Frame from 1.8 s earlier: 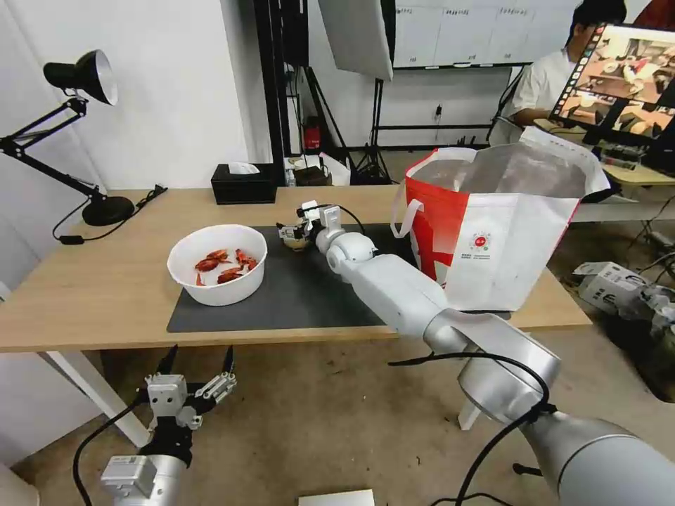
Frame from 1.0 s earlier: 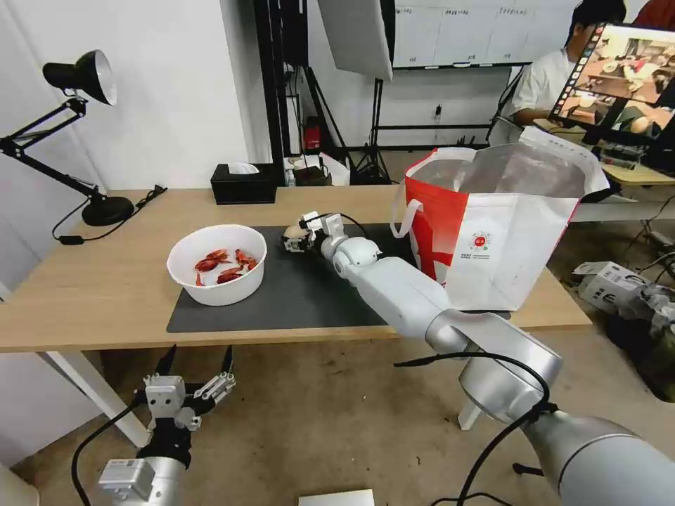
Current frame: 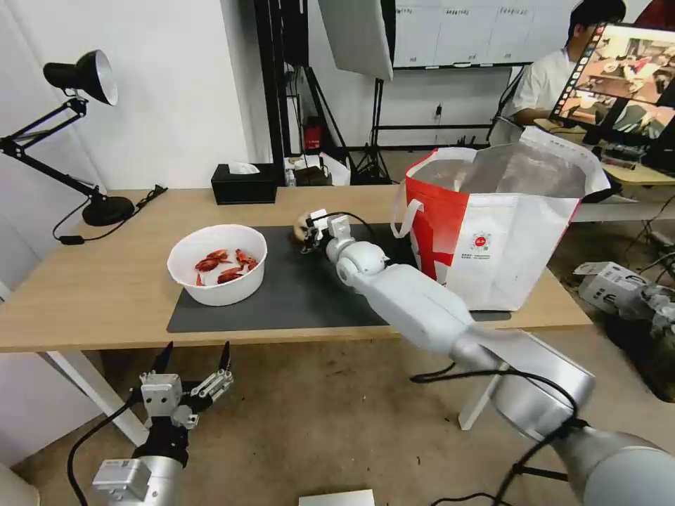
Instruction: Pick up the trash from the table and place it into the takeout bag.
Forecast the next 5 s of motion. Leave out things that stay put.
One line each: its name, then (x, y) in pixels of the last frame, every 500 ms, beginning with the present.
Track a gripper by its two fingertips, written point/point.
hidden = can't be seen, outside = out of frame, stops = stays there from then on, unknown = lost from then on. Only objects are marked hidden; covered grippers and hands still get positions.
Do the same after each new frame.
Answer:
plastic-wrapped beige bun: (306, 228) (343, 231) (388, 194) (450, 149) (464, 157) hidden hidden hidden hidden hidden hidden
robot's left gripper: (169, 346)/(228, 344) (174, 350)/(233, 348) (182, 351)/(240, 350) (184, 351)/(241, 351) (187, 349)/(245, 350) (188, 349)/(246, 350) (188, 347)/(246, 348) (186, 345)/(245, 346) (187, 348)/(245, 349) (190, 354)/(247, 355) (191, 356)/(249, 357)
robot's right gripper: (305, 227)/(304, 227) (342, 236)/(341, 236) (390, 192)/(389, 192) (454, 145)/(452, 145) (468, 161)/(460, 161) (485, 162)/(449, 162) (492, 164)/(441, 164) (488, 180)/(435, 185) (479, 289)/(427, 296) (469, 344)/(419, 351) (469, 348)/(419, 355)

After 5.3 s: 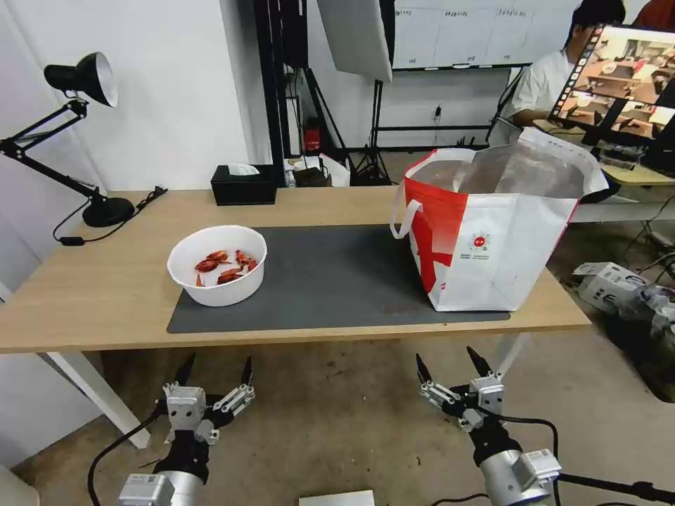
robot's left gripper: (192, 357)/(250, 358) (193, 356)/(250, 358) (193, 356)/(251, 357) (193, 356)/(251, 357) (169, 329)/(229, 328) (126, 289)/(182, 278) (148, 274)/(193, 263) (147, 271)/(191, 258) (151, 280)/(192, 266) (167, 281)/(190, 272) (179, 274)/(180, 274)

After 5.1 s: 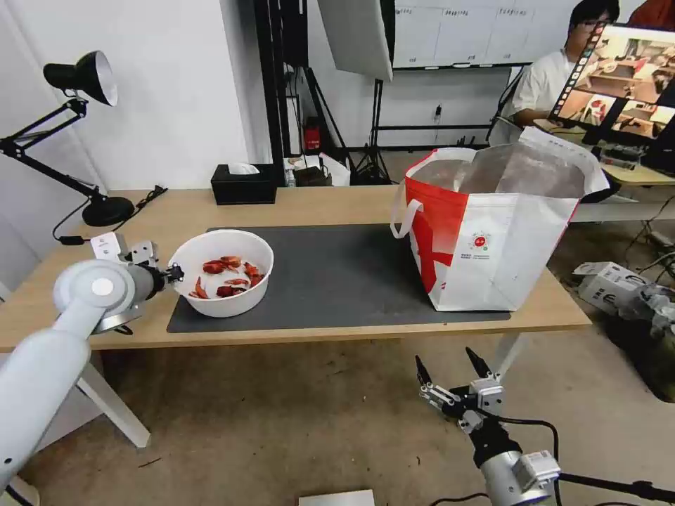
white bowl with crayfish shells: (221, 273) (216, 250) (211, 227) (211, 214) (239, 202) (291, 169) (353, 135) (417, 114) (467, 126) (489, 159) (494, 198)
robot's left gripper: (181, 273)/(181, 273) (176, 234)/(176, 234) (153, 208)/(153, 208) (165, 209)/(165, 209) (186, 196)/(186, 196) (241, 163)/(242, 163) (308, 129)/(308, 129) (366, 99)/(366, 99) (412, 110)/(412, 110) (445, 133)/(445, 133) (460, 173)/(460, 173)

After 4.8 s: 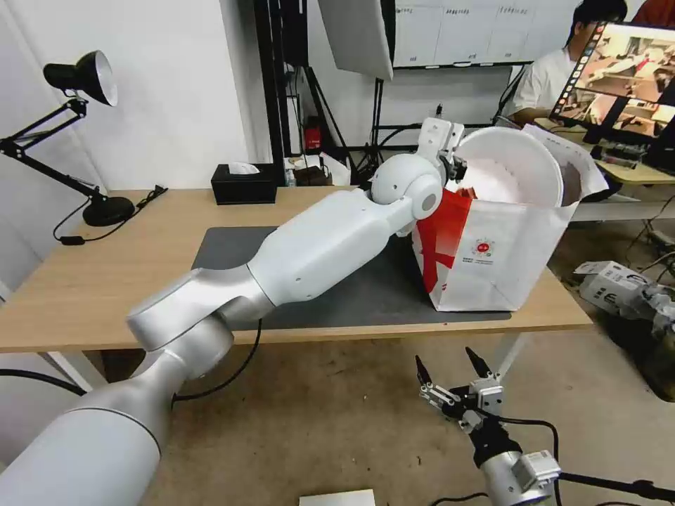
white bowl with crayfish shells: (502, 181) (481, 223) hidden hidden hidden hidden hidden hidden hidden hidden hidden
robot's left gripper: (454, 154)/(454, 155) (452, 190)/(452, 190) (440, 193)/(464, 202) (449, 131)/(501, 141) (359, 133)/(410, 140) (290, 172)/(338, 177) (231, 235)/(279, 238) (179, 291)/(231, 288) (168, 336)/(222, 332) (173, 351)/(225, 347) (174, 351)/(225, 347)

